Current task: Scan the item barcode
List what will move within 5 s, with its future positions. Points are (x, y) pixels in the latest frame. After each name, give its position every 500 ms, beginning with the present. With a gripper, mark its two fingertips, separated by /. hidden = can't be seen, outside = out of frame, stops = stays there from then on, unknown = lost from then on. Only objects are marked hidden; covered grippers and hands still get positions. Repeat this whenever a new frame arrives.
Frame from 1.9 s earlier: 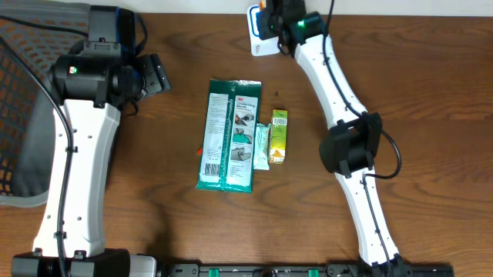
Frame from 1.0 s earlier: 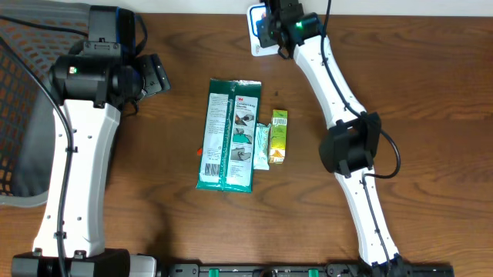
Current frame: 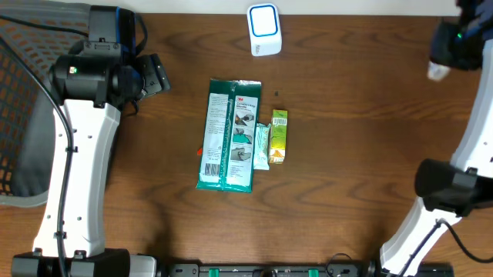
small orange box: (439, 68) (448, 128) (437, 140) (428, 144) (425, 143) stops
green and yellow drink carton: (278, 136) (278, 136) (278, 136) (278, 136) (278, 136) (278, 136) (278, 136) (278, 136) (278, 136) (293, 135) (296, 134)
robot's right gripper: (441, 61)/(445, 62) (447, 123)/(451, 124) (437, 140)/(447, 142) (419, 136)/(446, 144) (392, 129)/(416, 137) (351, 112)/(376, 117) (282, 121)/(309, 120) (258, 130)/(292, 125) (268, 139)/(291, 137) (287, 132)/(304, 133) (286, 133)/(298, 133)

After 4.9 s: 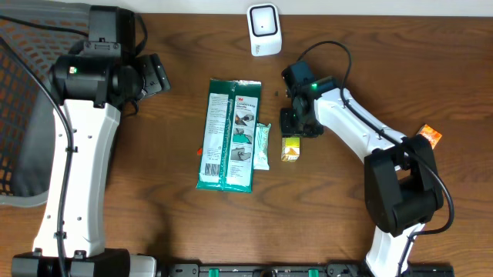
green and yellow drink carton: (291, 135) (316, 130) (324, 129) (324, 129) (324, 129) hidden (308, 125) stops
robot's right gripper: (285, 133)/(300, 133) (307, 130)/(318, 130) (333, 120)/(361, 121) (323, 127)/(345, 129) (297, 136)/(313, 137) (279, 133)/(297, 132) (269, 131)/(287, 129) (278, 114)/(298, 111) (325, 103)/(345, 103) (320, 117)/(337, 116) (315, 121)/(329, 120)

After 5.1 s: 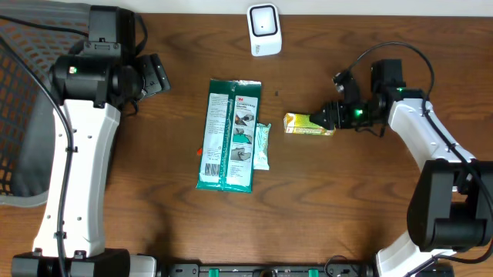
green and yellow drink carton: (310, 124) (310, 124) (311, 124) (313, 124) (312, 124) (311, 124) (313, 126) (316, 128) stops
robot's right gripper: (310, 118)/(323, 117) (268, 104)/(280, 104) (272, 92)/(272, 92) (289, 106)/(289, 106) (294, 128)/(296, 128) (296, 144)/(300, 144) (308, 149)/(314, 149) (301, 139)/(327, 135) (314, 131)/(336, 129) (312, 144)/(331, 142) (314, 145)/(327, 144)

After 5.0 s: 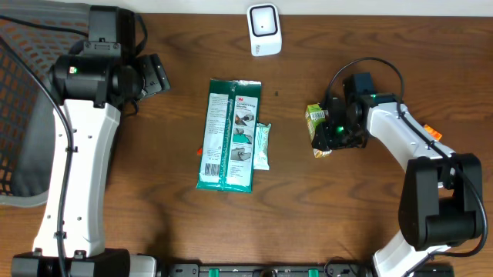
robot's right gripper: (314, 145)/(327, 144) (315, 145)/(327, 144) (316, 141)/(327, 140) (307, 138)/(336, 134) (313, 137)/(333, 135) (304, 140)/(323, 135) (302, 138)/(319, 132) (303, 133)/(316, 129) (311, 132)/(320, 129) (314, 130)/(327, 127) (309, 130)/(326, 125)

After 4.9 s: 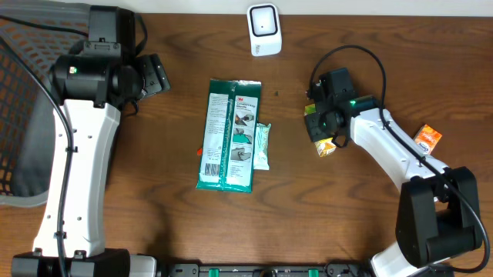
robot's right gripper: (309, 130)/(326, 125) (308, 132)/(327, 127) (311, 133)/(329, 128) (313, 138)/(328, 133) (319, 136)/(329, 133) (335, 130)/(344, 128) (325, 141)/(333, 138) (315, 147)/(321, 144) (332, 141)/(339, 139) (346, 140)/(352, 139) (323, 145)/(335, 143)

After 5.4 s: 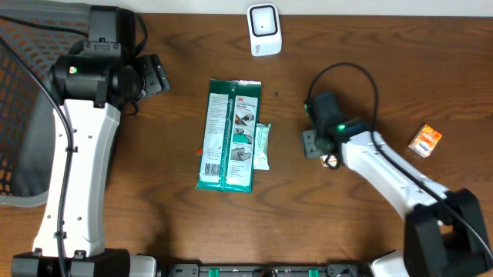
robot's left gripper: (119, 89)/(156, 77) (119, 89)/(156, 77) (119, 89)/(156, 77) (122, 75)/(156, 63) (228, 114)/(229, 113) (295, 132)/(296, 133) (306, 139)/(307, 139) stops
robot's right gripper: (309, 144)/(331, 140) (333, 135)/(353, 136) (329, 146)/(344, 148) (332, 139)/(346, 142) (335, 135)/(348, 139) (333, 141)/(344, 145) (331, 144)/(342, 146) (327, 143)/(337, 145) (328, 146)/(337, 148) (326, 145)/(334, 147) (322, 141)/(329, 141)

